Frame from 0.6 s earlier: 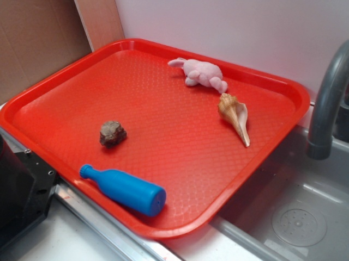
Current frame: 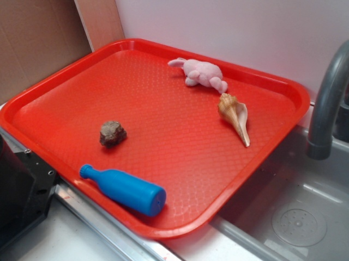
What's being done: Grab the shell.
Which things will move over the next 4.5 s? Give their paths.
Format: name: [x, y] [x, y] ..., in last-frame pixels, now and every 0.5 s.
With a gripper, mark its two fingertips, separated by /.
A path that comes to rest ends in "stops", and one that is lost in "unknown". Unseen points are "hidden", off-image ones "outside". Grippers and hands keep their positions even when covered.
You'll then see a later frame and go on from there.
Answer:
tan conch shell: [234, 115] [234, 115] [234, 115] [234, 115] [234, 115] [234, 115] [233, 113] [230, 108] [228, 100] [211, 91]
robot's right gripper: outside outside [66, 6]/[108, 3] [155, 54]/[201, 59] [176, 78]/[220, 80] [190, 87]/[236, 89] [207, 104]/[255, 109] [208, 116]/[241, 120] [217, 118]/[237, 121] [187, 83]/[207, 84]

